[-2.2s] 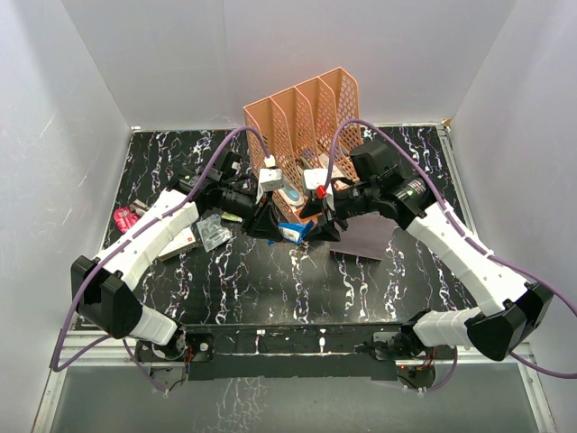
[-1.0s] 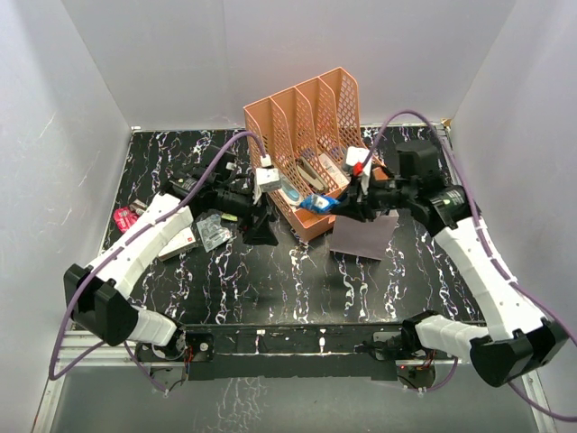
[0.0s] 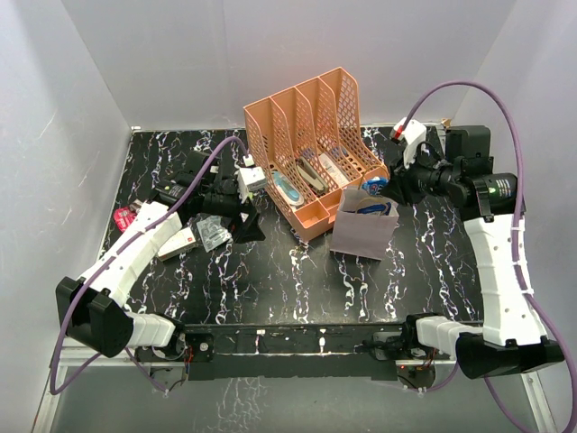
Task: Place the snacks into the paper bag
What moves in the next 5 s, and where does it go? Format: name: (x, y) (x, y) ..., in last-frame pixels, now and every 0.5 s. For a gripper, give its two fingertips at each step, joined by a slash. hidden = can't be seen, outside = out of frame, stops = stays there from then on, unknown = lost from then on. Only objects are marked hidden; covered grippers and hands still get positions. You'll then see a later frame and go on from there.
blue snack packet: (376, 187) (371, 191) (367, 193) (364, 198) (362, 206) (360, 214) stops
robot's left gripper: (257, 215)/(265, 237) (258, 214)/(266, 236) (258, 215)/(266, 237) (258, 216)/(266, 238) (255, 214)/(264, 236) (241, 205)/(255, 226) (212, 195)/(235, 212) (197, 207)/(221, 222) (159, 217)/(184, 228) (160, 198)/(183, 204) (170, 192)/(188, 198)
robot's right gripper: (381, 190)/(384, 188) (377, 194)/(380, 192) (372, 196)/(374, 194) (370, 196)/(373, 194) (372, 194)/(376, 191) (369, 194)/(379, 188) (364, 186)/(377, 177) (356, 167)/(370, 152) (344, 177)/(357, 158) (341, 182)/(353, 162) (340, 183)/(352, 164)

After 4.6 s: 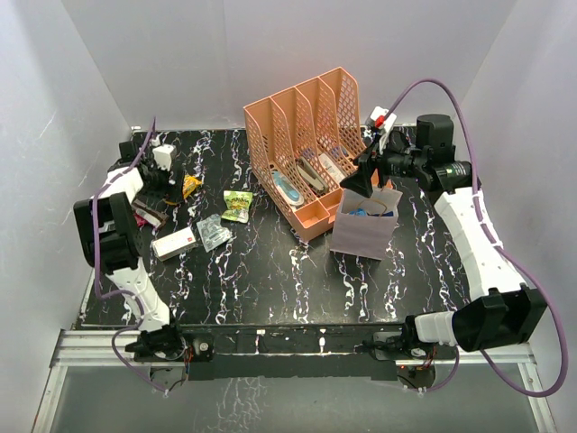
yellow candy packet: (183, 189) (183, 190) (184, 191) (187, 191) (218, 170) (260, 171) (266, 172) (268, 173) (271, 173) (301, 163) (345, 163)
robot's left gripper: (161, 194)/(183, 200) (172, 192)/(189, 199) (177, 197)/(185, 201) (182, 199)/(186, 201) (214, 177)/(217, 181) (252, 179)/(255, 185) (258, 180)/(261, 186) (259, 179)/(262, 185) (254, 177)/(263, 196) (243, 176)/(256, 201) (238, 173)/(253, 199)
robot's right gripper: (341, 182)/(352, 162) (340, 183)/(352, 164) (338, 184)/(350, 166) (331, 181)/(344, 161) (301, 171)/(314, 153) (282, 164)/(294, 156) (273, 175)/(280, 172) (274, 174)/(276, 173) (278, 175)/(279, 175) (307, 166)/(307, 165) (361, 160)/(362, 159)

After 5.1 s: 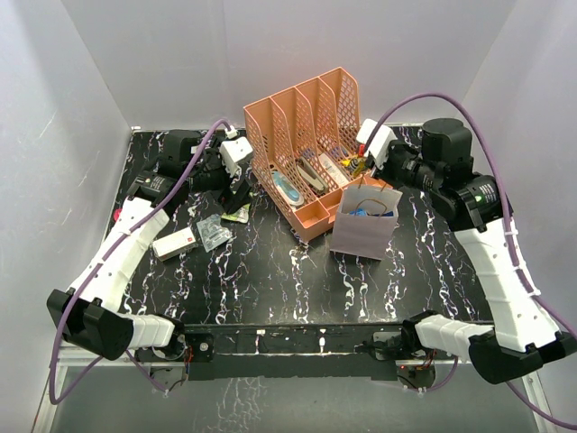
yellow candy packet: (355, 163) (361, 181) (362, 186) (366, 187) (365, 196) (369, 207) (377, 215) stops
robot's left gripper: (238, 173)/(253, 199) (238, 178)/(253, 203) (236, 177)/(251, 202) (235, 178)/(251, 202) (235, 178)/(250, 202) (235, 178)/(250, 202) (234, 178)/(249, 202) (214, 173)/(237, 192) (186, 184)/(211, 194) (139, 206)/(166, 205) (131, 219)/(156, 214)
robot's right gripper: (368, 162)/(369, 160) (373, 177)/(373, 176) (367, 182)/(367, 180) (375, 181)/(375, 179) (372, 195)/(372, 194) (371, 204)/(371, 202) (370, 207)/(371, 197) (361, 196)/(368, 172) (340, 181)/(354, 153) (326, 182)/(339, 157) (321, 200)/(330, 173)

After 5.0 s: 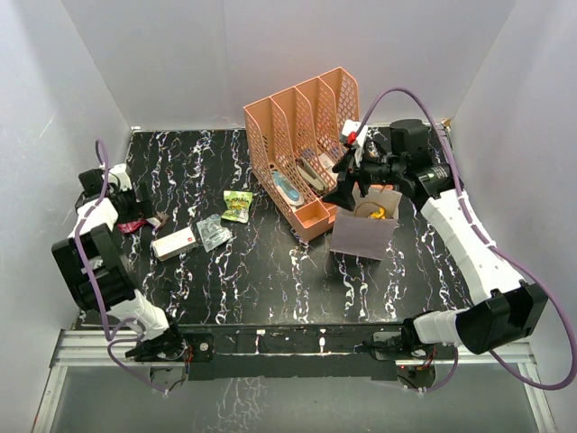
brown and purple snack bar: (150, 214) (150, 214) (157, 215) (159, 215) (161, 215) (162, 215) (172, 212) (185, 209) (213, 186) (271, 209) (287, 224)
red snack packet: (130, 221) (130, 221) (138, 213) hidden hidden hidden hidden (154, 207) (158, 202) (148, 195) (148, 195)
robot's left gripper: (130, 219)/(156, 213) (133, 209)/(156, 205) (156, 206)/(177, 206) (169, 202)/(189, 206) (159, 202)/(179, 215) (158, 211)/(172, 222) (162, 214)/(169, 220) (179, 211)/(182, 215) (209, 192)/(211, 195) (269, 210)/(269, 214) (287, 227)/(287, 230)
robot's right gripper: (322, 198)/(331, 171) (318, 209)/(324, 182) (318, 213)/(324, 186) (318, 214)/(324, 187) (318, 216)/(324, 188) (318, 216)/(324, 188) (318, 217)/(324, 190) (311, 214)/(317, 187) (296, 206)/(299, 175) (291, 212)/(290, 177) (305, 236)/(301, 203)

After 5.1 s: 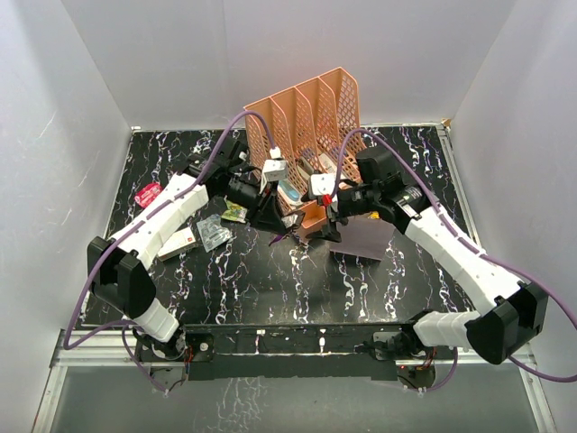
brown and purple snack bar: (288, 226) (288, 231) (288, 236) (304, 226) (341, 190) (360, 180) (365, 191) (369, 202) (368, 206) (361, 206) (361, 208)
robot's left gripper: (288, 230)/(287, 233) (288, 235)/(287, 238) (288, 235)/(287, 238) (287, 232)/(284, 246) (272, 209)/(274, 229) (266, 203)/(270, 223) (264, 205)/(269, 225) (259, 204)/(264, 223) (254, 200)/(260, 220) (251, 198)/(258, 218) (238, 188)/(248, 207)
robot's right gripper: (305, 235)/(301, 202) (299, 229)/(295, 204) (296, 224)/(295, 216) (302, 218)/(302, 217) (338, 179)/(338, 178) (384, 173)/(385, 172) (386, 187)/(387, 186) (382, 193)/(383, 192) (382, 196)/(384, 194) (379, 197)/(383, 194) (367, 201)/(375, 192)

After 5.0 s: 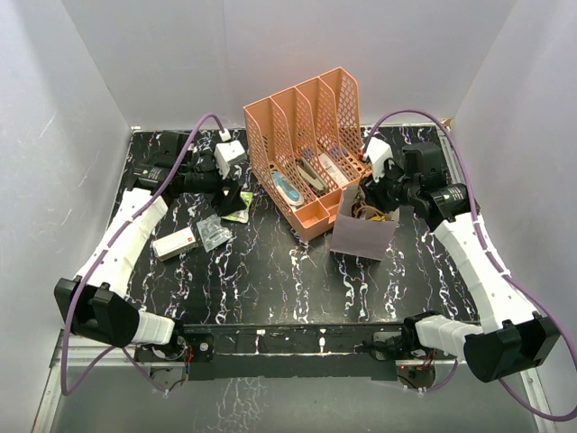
red snack packet: hidden hidden hidden hidden (158, 201) (156, 202) (155, 200) (156, 199) (156, 199) (163, 199) (174, 199)
robot's left gripper: (237, 187)/(247, 207) (235, 186)/(245, 205) (234, 186)/(245, 205) (233, 186)/(244, 205) (204, 176)/(227, 194) (150, 183)/(179, 187) (131, 204)/(158, 201) (130, 206)/(153, 201) (134, 197)/(149, 193) (149, 200)/(156, 199) (164, 205)/(165, 205)
robot's right gripper: (365, 200)/(374, 191) (353, 200)/(360, 190) (358, 202)/(361, 198) (358, 208)/(363, 200) (354, 191)/(365, 176) (345, 186)/(361, 167) (338, 199)/(352, 178) (334, 205)/(347, 183) (333, 208)/(346, 186) stops

